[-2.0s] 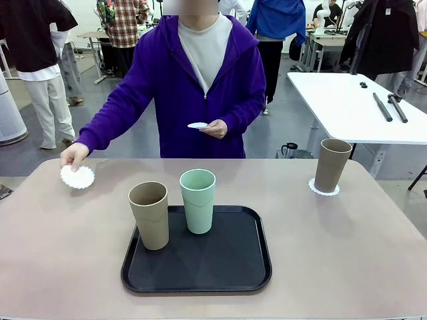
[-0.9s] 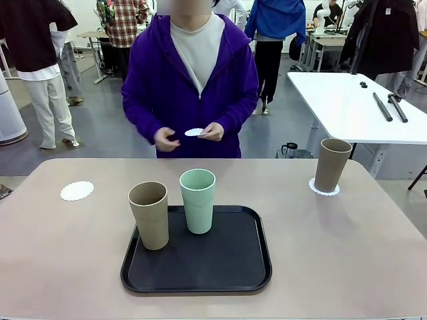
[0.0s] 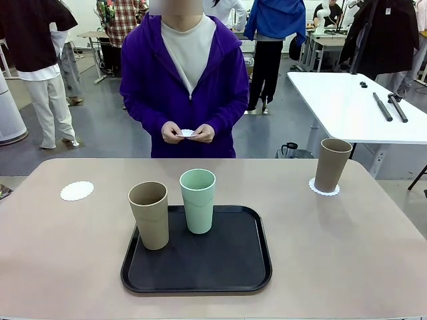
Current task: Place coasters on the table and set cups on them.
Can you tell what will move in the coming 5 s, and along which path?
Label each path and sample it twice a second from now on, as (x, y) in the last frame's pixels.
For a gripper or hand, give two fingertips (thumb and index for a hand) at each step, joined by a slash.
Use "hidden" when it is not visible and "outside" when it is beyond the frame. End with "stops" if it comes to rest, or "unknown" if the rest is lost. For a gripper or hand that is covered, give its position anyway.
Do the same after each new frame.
white scalloped coaster: (187, 133) (188, 135) (195, 135) (198, 135) (199, 134) (200, 134) (202, 134) (203, 134) (203, 133) (203, 132) (203, 129)
hand on the left: (182, 135)/(185, 138) (184, 137)/(186, 140) (191, 137)/(192, 140) (193, 137)/(195, 140) (194, 136)/(195, 140) (195, 136)/(196, 139) (195, 136)/(197, 139) (196, 136)/(198, 139) (197, 135)/(198, 138) (196, 133)/(198, 137) (197, 130)/(198, 135)
hand on the right: (193, 134)/(187, 138) (193, 136)/(189, 139) (200, 136)/(196, 140) (202, 136)/(199, 140) (202, 135)/(201, 139) (202, 135)/(203, 139) (203, 135)/(205, 139) (204, 135)/(206, 139) (205, 134)/(206, 138) (207, 132)/(207, 136) (208, 131)/(209, 135)
robot's left gripper: outside (21, 162)/(19, 171) (59, 171)/(60, 153) (84, 193)/(84, 170) (81, 189)/(82, 166) (81, 199)/(95, 176) (88, 214)/(107, 190) (103, 224)/(120, 202) (101, 223)/(118, 202) (107, 228)/(124, 207) (120, 230)/(134, 207)

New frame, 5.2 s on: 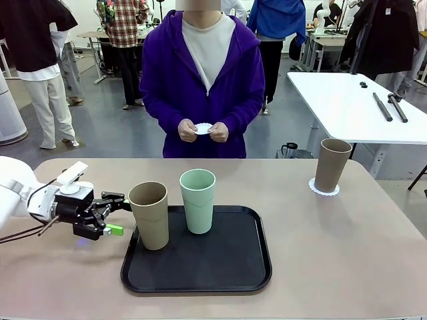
tall brown cup: (151, 215) (151, 215) (151, 215) (151, 215) (152, 214) (145, 198) (125, 160) (115, 126) (111, 129) (54, 111) (33, 105)
robot's left gripper: (124, 232)/(138, 209) (134, 236)/(149, 214) (138, 236)/(152, 214) (147, 236)/(160, 214) (161, 228)/(165, 222) (152, 231)/(163, 212) (130, 180)/(141, 164) (120, 148)/(133, 132) (117, 149)/(128, 135) (62, 124)/(66, 113) (43, 119)/(45, 109)

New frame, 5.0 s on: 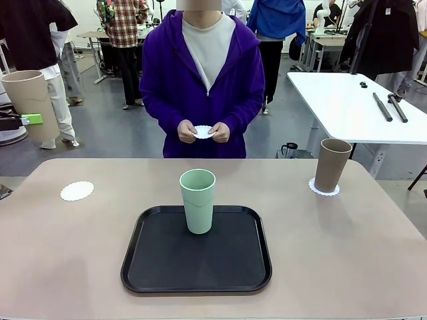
tall brown cup: (33, 105) (33, 107) (33, 107) (35, 109) (47, 136) (54, 152) (58, 160) (63, 163) (63, 164) stops
robot's left gripper: (43, 119)/(45, 109) (44, 120)/(45, 110) (44, 120)/(45, 110) (45, 123)/(47, 113) (58, 150)/(60, 139) (63, 166)/(65, 154) (68, 175)/(71, 163) (71, 176)/(73, 164) stops

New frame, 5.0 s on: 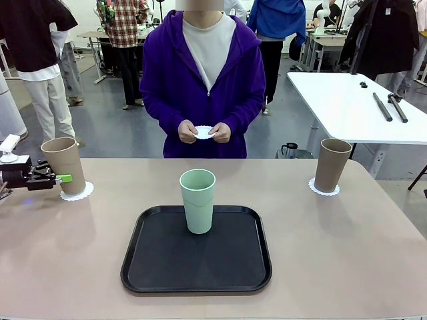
robot's left gripper: (73, 178)/(76, 166) (74, 181)/(78, 168) (73, 182)/(77, 168) (72, 184)/(77, 170) (68, 189)/(75, 174) (61, 194)/(68, 178) (43, 191)/(50, 174) (21, 174)/(28, 161) (6, 160)/(12, 147) stops

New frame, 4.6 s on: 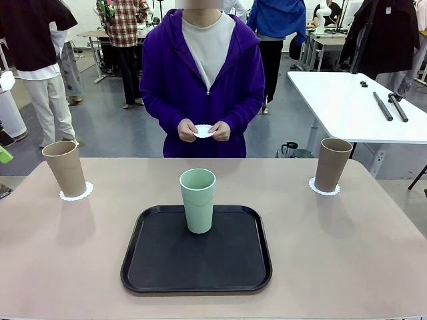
white scalloped coaster: (204, 131) (204, 131) (204, 131) (204, 131) (204, 131) (204, 131) (204, 132) (204, 133) (206, 132) (207, 135) (207, 155)
hand on the left: (197, 132)/(199, 135) (198, 132)/(199, 136) (198, 132)/(199, 136) (198, 132)/(199, 135) (197, 132)/(199, 135) (197, 132)/(199, 136) (197, 133)/(199, 136) (197, 133)/(199, 137) (198, 133)/(200, 137) (200, 128)/(203, 135) (200, 122)/(207, 133)
hand on the right: (208, 131)/(210, 135) (209, 132)/(211, 135) (209, 132)/(211, 135) (209, 131)/(211, 135) (209, 131)/(211, 135) (209, 132)/(211, 135) (209, 132)/(211, 135) (210, 132)/(211, 136) (213, 133)/(211, 137) (215, 136)/(213, 140) (217, 154)/(217, 159)
robot's left gripper: (9, 161)/(13, 145) (8, 160)/(11, 144) (8, 160)/(11, 144) outside outside outside outside outside outside stops

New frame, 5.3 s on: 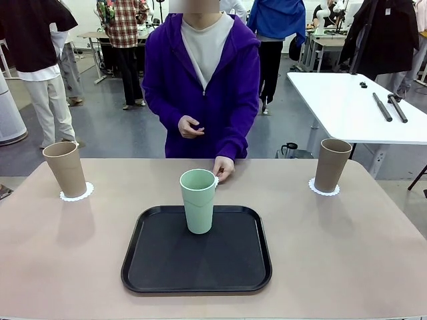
hand on the left: (199, 123)/(204, 133) (202, 127)/(206, 135) (203, 123)/(207, 129) (201, 124)/(205, 131) (198, 129)/(202, 135) (191, 145)/(193, 149) outside outside outside outside outside
hand on the right: (214, 176)/(218, 181) (212, 149)/(211, 154) outside outside outside outside outside outside outside outside outside
robot's right gripper: (426, 194)/outside (426, 194)/outside (426, 194)/outside (426, 194)/outside (426, 194)/outside (426, 194)/outside (402, 164)/(400, 143) (337, 142)/(328, 144) (299, 158)/(290, 173) (297, 160)/(287, 176) (294, 157)/(285, 173)

